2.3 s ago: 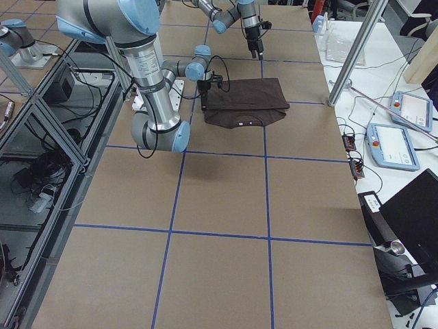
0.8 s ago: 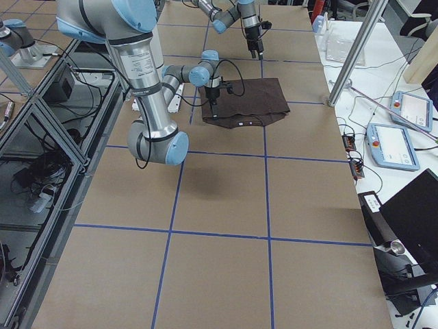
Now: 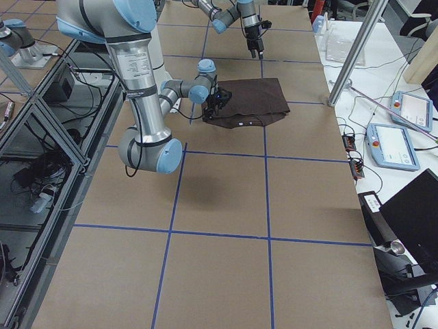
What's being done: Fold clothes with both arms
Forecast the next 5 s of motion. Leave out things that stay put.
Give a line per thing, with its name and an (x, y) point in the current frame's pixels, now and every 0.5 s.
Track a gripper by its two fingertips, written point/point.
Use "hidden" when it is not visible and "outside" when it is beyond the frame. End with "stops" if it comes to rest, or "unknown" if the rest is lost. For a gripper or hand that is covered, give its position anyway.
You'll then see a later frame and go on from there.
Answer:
robot's left gripper: (254, 59)/(260, 60) (254, 59)/(260, 60) (253, 59)/(260, 60) (253, 59)/(260, 60) (253, 59)/(260, 60) (252, 60)/(259, 60) (222, 70)/(229, 71) (200, 75)/(206, 77) (195, 78)/(199, 81) (193, 80)/(196, 82) (194, 81)/(194, 82)
robot's right gripper: (219, 109)/(212, 120) (216, 113)/(208, 122) (214, 116)/(205, 124) (211, 115)/(204, 122) (205, 118)/(204, 119) (204, 115)/(204, 116) (199, 110)/(199, 111) stops

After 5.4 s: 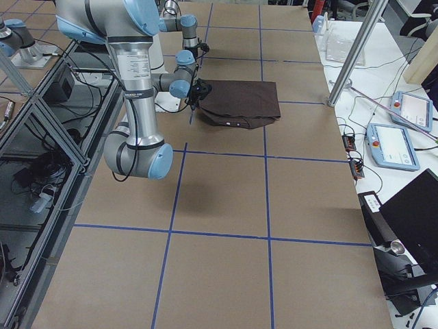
dark brown shirt: (238, 104) (236, 104) (234, 105) (234, 105) (234, 105) (233, 105) (237, 105) (242, 104) (247, 104) stops
robot's left gripper: (194, 79)/(194, 79) (193, 75)/(193, 75) (193, 80)/(195, 82) (192, 80)/(195, 83) (190, 82)/(193, 84) (190, 82)/(190, 82) (194, 68)/(194, 68) (229, 61)/(229, 61) (248, 66)/(248, 66) (272, 74)/(273, 75) (275, 62)/(280, 65)
robot's right gripper: (197, 106)/(196, 106) (193, 103)/(192, 103) (192, 103)/(192, 104) (192, 103)/(192, 104) (192, 103)/(192, 104) (192, 103)/(191, 104) (194, 97)/(194, 97) (227, 93)/(227, 93) (251, 96)/(251, 97) (277, 104)/(275, 107) (293, 98)/(285, 110)

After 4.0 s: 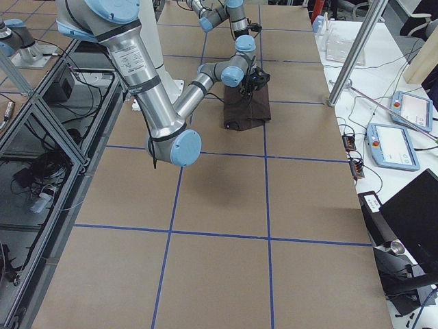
robot's left gripper: (248, 66)/(248, 66) (271, 74)/(273, 75) (275, 63)/(280, 65) (263, 46)/(263, 51) (262, 16)/(257, 23) (250, 1)/(246, 6) (246, 1)/(243, 6) (246, 1)/(243, 6) outside/(246, 2) outside outside
robot's right gripper: (251, 96)/(250, 97) (276, 104)/(274, 107) (293, 98)/(285, 110) (291, 126)/(285, 141) (282, 180)/(283, 201) (268, 205)/(272, 228) (264, 207)/(266, 230) (261, 201)/(264, 224) (262, 202)/(265, 225) (264, 201)/(267, 224) (265, 199)/(268, 223)

